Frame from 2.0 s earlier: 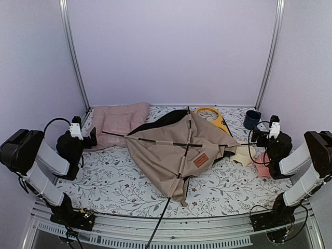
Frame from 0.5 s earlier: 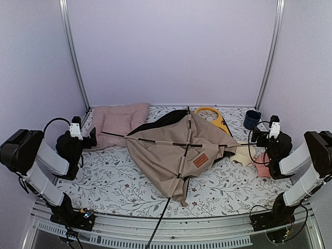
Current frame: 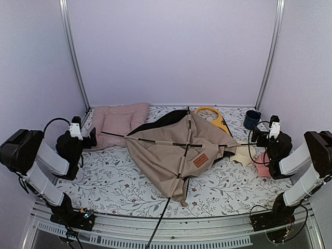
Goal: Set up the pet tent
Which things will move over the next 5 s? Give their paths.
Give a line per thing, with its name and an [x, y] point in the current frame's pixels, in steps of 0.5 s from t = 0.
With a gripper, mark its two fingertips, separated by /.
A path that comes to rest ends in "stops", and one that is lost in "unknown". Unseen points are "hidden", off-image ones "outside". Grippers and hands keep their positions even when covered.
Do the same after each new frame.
robot's left gripper: [77, 127]/[95, 129] [77, 127]/[95, 129] [77, 127]/[95, 129] [77, 127]/[95, 129] [78, 123]/[96, 124] [107, 102]/[125, 105] [107, 121]/[124, 121] [127, 168]/[141, 171] [134, 180]/[147, 179] [135, 181]/[150, 179] [141, 175]/[155, 175]
robot's right gripper: [254, 126]/[270, 127] [254, 126]/[270, 127] [254, 126]/[270, 127] [254, 126]/[270, 127] [253, 126]/[270, 128] [216, 88]/[236, 87] [223, 114]/[241, 117] [177, 189]/[195, 187] [165, 216]/[181, 216] [158, 221]/[168, 222] [161, 214]/[162, 215]

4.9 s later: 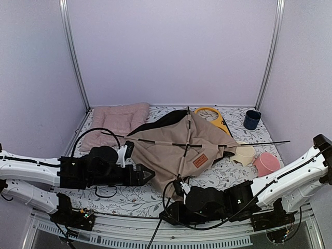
beige fabric pet tent with black poles: [179, 149] [179, 142] [178, 134] [177, 131] [176, 130] [178, 128] [178, 126] [177, 123] [177, 122] [177, 121] [178, 118]
robot's left gripper: [140, 175]/[155, 174] [151, 174]/[161, 176] [162, 197]/[168, 201] [166, 205]/[172, 210] [178, 213]/[178, 214] [180, 204]/[181, 204] [180, 189]/[180, 189] [181, 178]/[182, 178] [182, 178]/[183, 178] [181, 174]/[182, 174] [157, 159]/[162, 159]
robot's right gripper: [160, 216]/[163, 216] [173, 205]/[173, 205] [180, 185]/[180, 185] [176, 176]/[176, 177] [176, 177]/[176, 177] [172, 171]/[186, 172] [186, 174]/[203, 176] [174, 207]/[186, 206] [171, 210]/[175, 210] [173, 215]/[174, 215] [178, 205]/[178, 205]

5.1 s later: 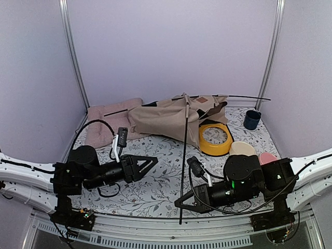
beige fabric pet tent with black poles: [178, 118] [177, 114] [176, 114] [176, 113] [173, 111] [169, 111] [167, 114] stops
robot's left gripper: [151, 159]/[157, 159] [164, 158]/[175, 159] [183, 139]/[196, 139] [187, 133]/[188, 133] [176, 141]/[176, 141] [174, 153]/[174, 153] [176, 170]/[176, 170] [176, 174]/[176, 174] [176, 176]/[176, 176] stops
robot's right gripper: [176, 203]/[176, 203] [172, 192]/[172, 192] [170, 193]/[171, 193] [172, 195]/[172, 195] [184, 184]/[184, 184] [178, 181]/[178, 181] [178, 177]/[178, 177] [176, 165]/[177, 165] [177, 162]/[177, 161] stops

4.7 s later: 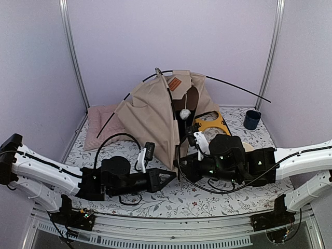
beige fabric pet tent with black poles: [166, 113] [165, 114] [167, 111] [166, 111] [170, 113] [172, 118] [172, 130] [174, 132] stops
robot's left gripper: [176, 177]/[176, 177] [174, 178]/[174, 178] [173, 173]/[173, 173] [176, 171]/[176, 171] [170, 169]/[170, 169] [160, 177]/[163, 174] [138, 146]/[149, 143] [124, 106]/[138, 106] [126, 84]/[139, 86] [134, 91]/[146, 96] [137, 93]/[145, 97]
robot's right gripper: [175, 160]/[176, 160] [174, 161]/[175, 160] [173, 157]/[173, 157] [174, 154]/[175, 154] [170, 158]/[171, 158] [168, 171]/[169, 171] [174, 182]/[187, 179] [185, 158]/[206, 155] [198, 130]/[217, 129] [199, 121]/[216, 122] [195, 119]/[212, 119]

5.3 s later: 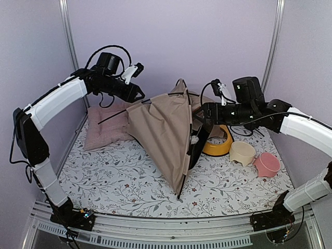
beige fabric pet tent with black poles: [174, 132] [174, 132] [175, 132] [174, 129] [177, 126] [180, 122] [189, 122] [198, 121] [203, 116] [206, 110] [207, 108]
robot's left gripper: [138, 94]/[144, 97] [143, 83]/[151, 88] [160, 96]/[166, 102] [161, 102]/[161, 102] [153, 100]/[153, 100] [157, 111]/[158, 111] [166, 108]/[167, 108] [171, 105]/[171, 105] [177, 100]/[177, 100] [180, 97]/[181, 96] [182, 94]/[182, 94]
robot's right gripper: [194, 115]/[209, 115] [189, 110]/[202, 111] [185, 117]/[190, 118] [186, 109]/[188, 109] [195, 95]/[197, 94] [195, 98]/[199, 97] [211, 78]/[226, 78] [191, 118]/[201, 115] [164, 151]/[171, 149] [156, 156]/[162, 156] [157, 154]/[157, 154]

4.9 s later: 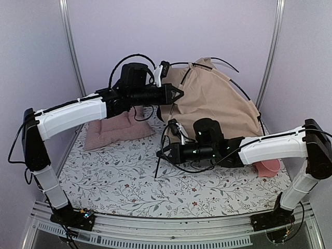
beige fabric pet tent with black poles: [207, 108] [205, 110] [203, 98] [202, 88] [202, 85] stops
robot's left gripper: [182, 94]/[182, 94] [167, 96]/[179, 98] [125, 103]/[138, 104] [134, 133]/[143, 136] [150, 135]/[157, 141] [159, 127]/[165, 131] [161, 126]/[166, 130] [163, 129]/[164, 129] [162, 134]/[162, 134] [157, 139]/[157, 139] [157, 140]/[158, 140]
robot's right gripper: [157, 155]/[158, 155] [153, 151]/[154, 151] [156, 136]/[156, 136] [152, 120]/[153, 120] [150, 113]/[150, 113] [149, 109]/[149, 109] [149, 109]/[149, 109] [149, 109]/[149, 109] [154, 105]/[155, 105] [158, 105]/[158, 105] [159, 106]/[159, 106]

